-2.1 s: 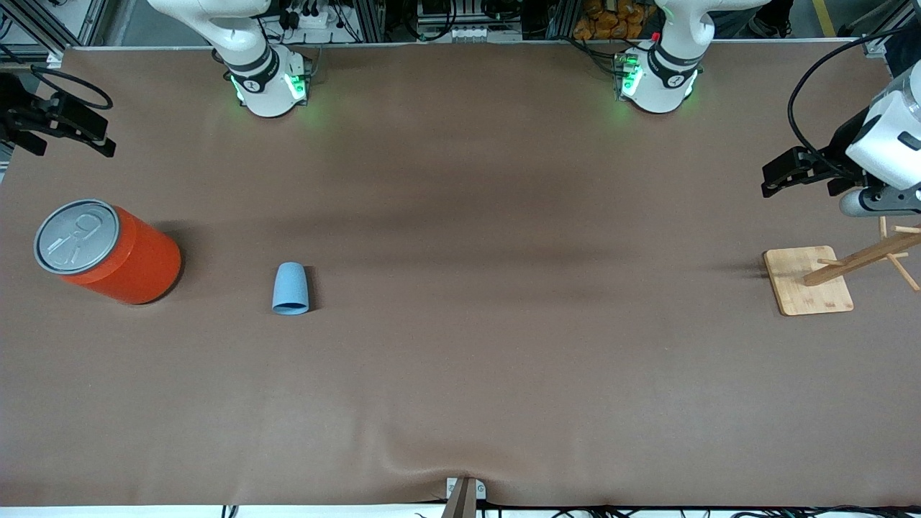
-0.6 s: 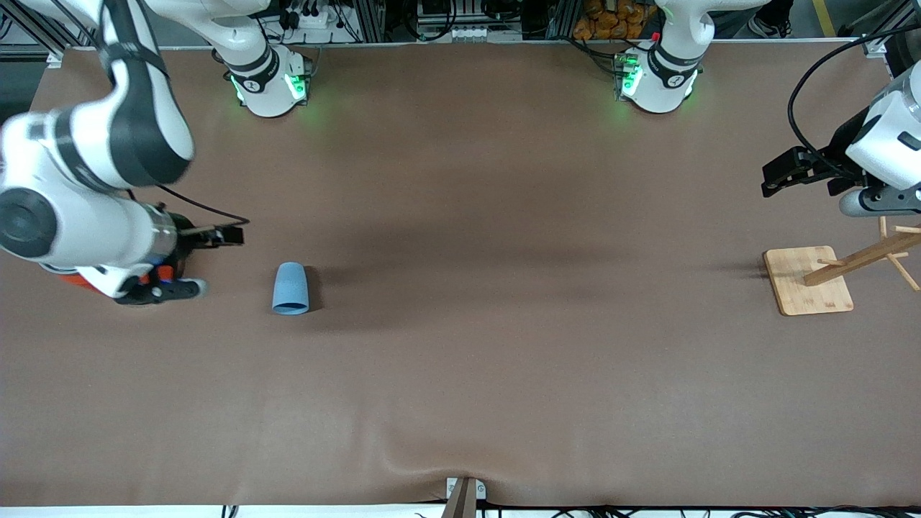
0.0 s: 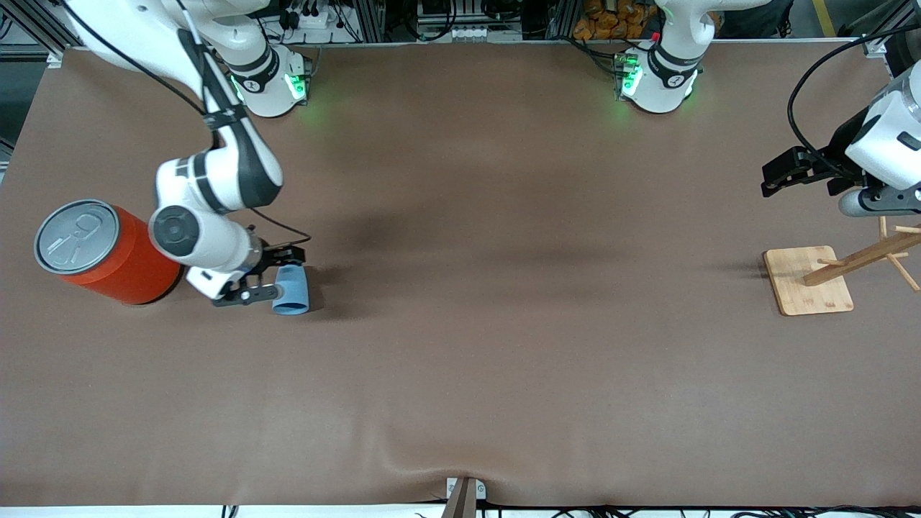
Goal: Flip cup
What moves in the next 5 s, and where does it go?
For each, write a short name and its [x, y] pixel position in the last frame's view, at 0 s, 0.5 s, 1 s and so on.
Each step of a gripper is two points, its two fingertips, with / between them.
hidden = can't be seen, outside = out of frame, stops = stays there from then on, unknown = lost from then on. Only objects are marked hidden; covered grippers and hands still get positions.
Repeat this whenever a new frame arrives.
blue cup: [291, 289] [291, 289] [290, 291] [303, 301] [357, 308] [441, 296] [489, 278] [497, 267] stops
robot's left gripper: [766, 192]/[826, 190] [766, 192]/[826, 190] [766, 192]/[826, 190] [766, 192]/[826, 190] [766, 192]/[827, 190] [768, 193]/[829, 190] [778, 206]/[836, 202] [809, 247]/[865, 239] [822, 261]/[875, 251] [804, 274]/[855, 264] [698, 301]/[740, 292]
robot's right gripper: [257, 268]/[296, 262] [272, 273]/[310, 264] [271, 287]/[308, 276] [272, 300]/[301, 289] [349, 313]/[377, 294] [451, 310]/[465, 280] [493, 290]/[492, 263] [497, 281]/[495, 255] [494, 284]/[495, 253] [494, 285]/[496, 253] [487, 270]/[492, 235]

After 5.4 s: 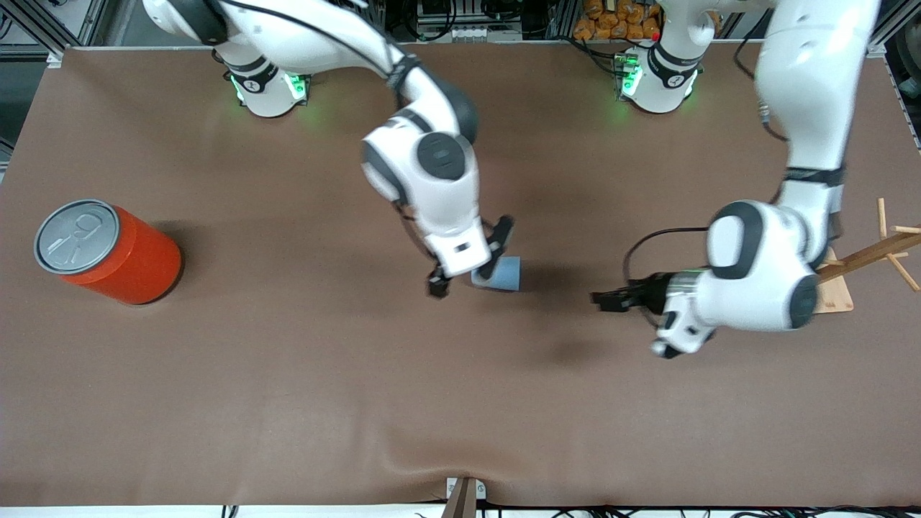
blue cup: [495, 273] [496, 270] [496, 266] [495, 261] [503, 248] [511, 235] hidden hidden hidden hidden hidden
robot's left gripper: [593, 298]/[626, 285] [503, 302]/[531, 285] [491, 299]/[518, 280] [489, 297]/[515, 276] [483, 278]/[503, 263] [501, 249]/[503, 248] [565, 286]/[567, 285] [654, 321]/[657, 319] [657, 327]/[660, 325] [700, 333]/[703, 332] [718, 331]/[720, 328]
robot's right gripper: [442, 293]/[459, 255] [285, 332]/[324, 296] [155, 312]/[204, 283] [86, 206]/[144, 200] [71, 163]/[129, 166] [79, 163]/[135, 167] [79, 154]/[135, 158] [70, 165]/[125, 171] stops

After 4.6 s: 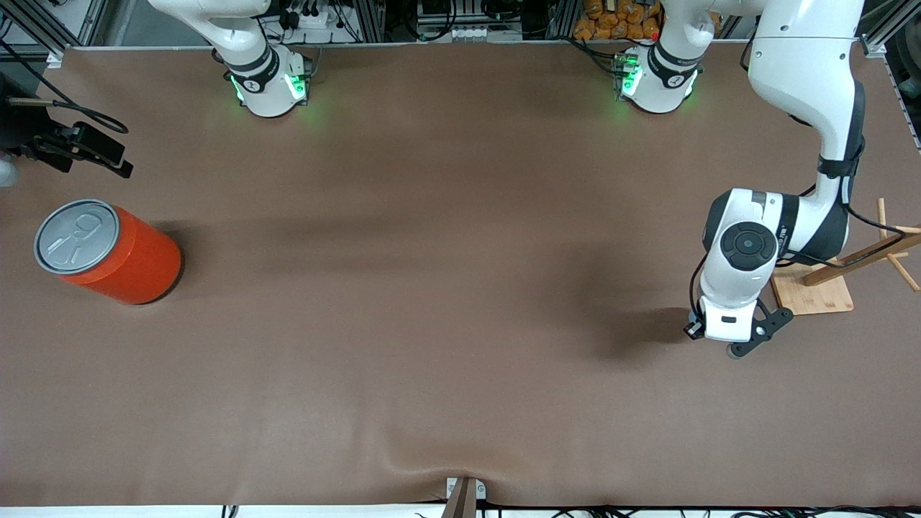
robot's left gripper: [705, 332]/[708, 330] [719, 330]/[721, 328] [722, 339]/[731, 325] [738, 338]/[768, 308] [754, 300]/[799, 281] [769, 259]/[824, 251] [757, 218]/[816, 217] [760, 186]/[822, 192] [764, 183]/[824, 188] [756, 192]/[817, 194] [767, 189]/[829, 193]

